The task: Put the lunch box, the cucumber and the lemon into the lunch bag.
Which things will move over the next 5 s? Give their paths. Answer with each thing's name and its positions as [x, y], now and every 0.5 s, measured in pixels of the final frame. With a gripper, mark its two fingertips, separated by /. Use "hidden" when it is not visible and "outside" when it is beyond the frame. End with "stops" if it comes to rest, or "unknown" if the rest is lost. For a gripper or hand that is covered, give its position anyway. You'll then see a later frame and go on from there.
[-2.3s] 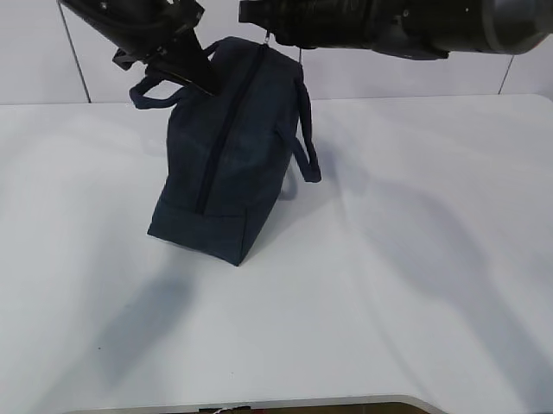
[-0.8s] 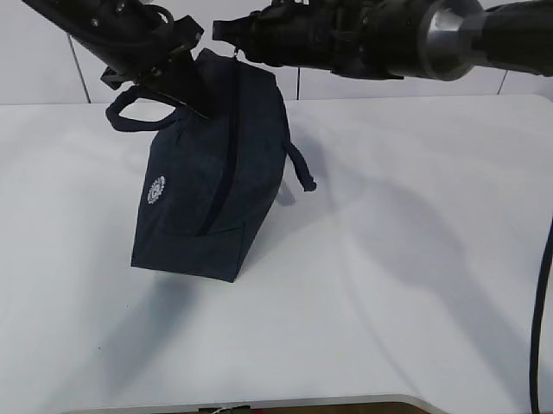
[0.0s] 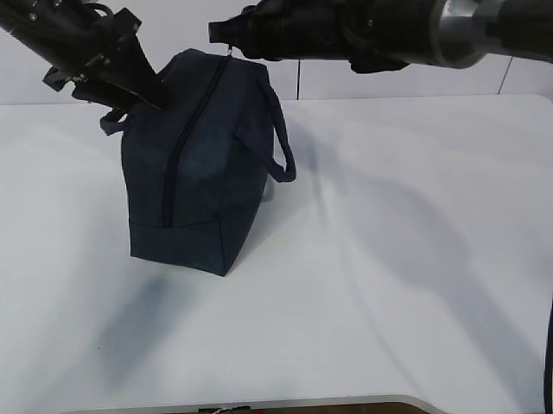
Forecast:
dark blue lunch bag: [198, 160] [198, 160] [196, 160] [193, 162] [199, 163] [200, 163] [204, 169] [194, 173] [192, 174] [190, 174] [187, 174]
robot's left gripper: [158, 111]/[175, 102] [177, 100]/[193, 87] [191, 100]/[192, 99] [186, 104]/[186, 104] [192, 104]/[192, 104] [193, 105]/[193, 105] [203, 122]/[203, 122] [191, 114]/[191, 114] [186, 116]/[190, 115] [188, 93]/[204, 88] [210, 99]/[215, 97]
robot's right gripper: [237, 34]/[237, 34] [233, 36]/[234, 36] [233, 35]/[233, 35] [238, 37]/[238, 37] [248, 50]/[249, 50] [253, 53]/[253, 53] [262, 64]/[262, 64] [259, 79]/[259, 79] [257, 81]/[257, 81] stops

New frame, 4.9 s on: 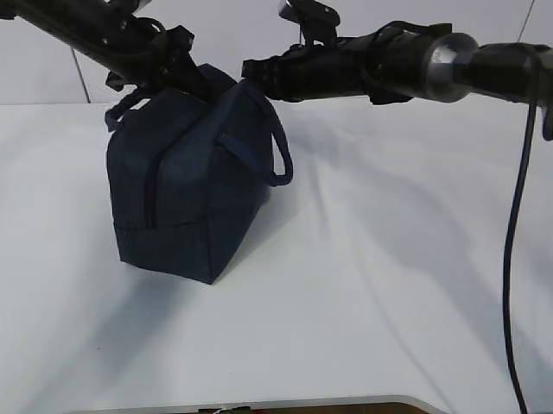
dark blue lunch bag: [188, 174] [182, 172] [177, 171] [174, 174] [171, 176] [167, 177] [166, 178] [161, 180] [156, 183] [152, 185] [151, 185]
robot's left gripper: [207, 101]/[218, 96] [214, 99]/[214, 99] [210, 91]/[211, 91] [209, 99]/[209, 99] [208, 100]/[208, 100] [206, 102]/[206, 102] [204, 104]/[204, 104] [193, 109]/[194, 109] [183, 114]/[189, 113] [159, 121]/[179, 118] [137, 104]/[165, 102]
robot's right gripper: [256, 83]/[256, 83] [257, 89]/[257, 89] [254, 102]/[254, 102] [251, 117]/[251, 117] [250, 108]/[250, 108] [242, 94]/[263, 97] [240, 62]/[263, 61] [240, 31]/[263, 22] [241, 32]/[263, 19] [250, 37]/[267, 25] [249, 40]/[265, 27]

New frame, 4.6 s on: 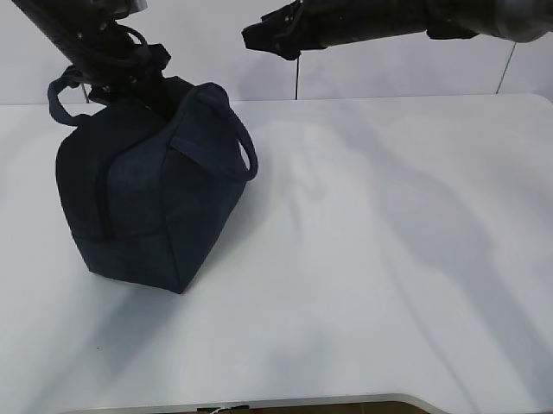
robot's left gripper: [155, 120]/[176, 118] [136, 99]/[164, 98] [96, 59]/[127, 61] [44, 37]/[75, 38] outside outside outside stops
robot's right gripper: [250, 38]/[267, 26] [248, 38]/[264, 25] [247, 7]/outside outside outside [234, 2]/outside stops

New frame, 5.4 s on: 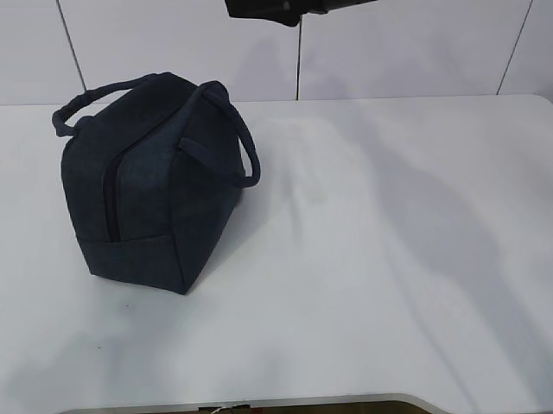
robot's right gripper: [233, 3]/outside [232, 4]/outside [233, 4]/outside [237, 4]/outside [257, 18]/[276, 9] [281, 28]/[302, 19] [298, 37]/[321, 24] [319, 40]/[345, 24] [320, 51]/[349, 29] [357, 46]/[392, 24] [405, 52]/[446, 27]

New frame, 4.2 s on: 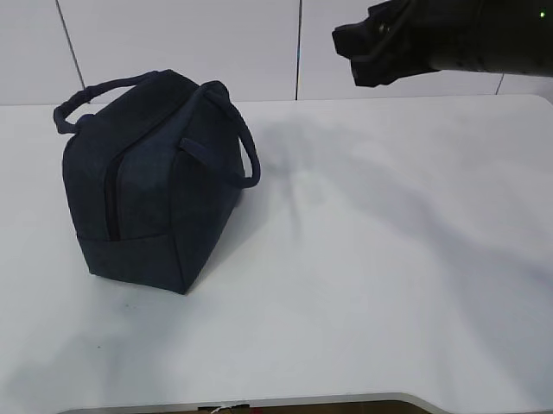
robot's right gripper: [339, 41]/[372, 20] [367, 61]/[404, 37] [438, 59]/[479, 31] [513, 72]/[551, 39] outside outside stops

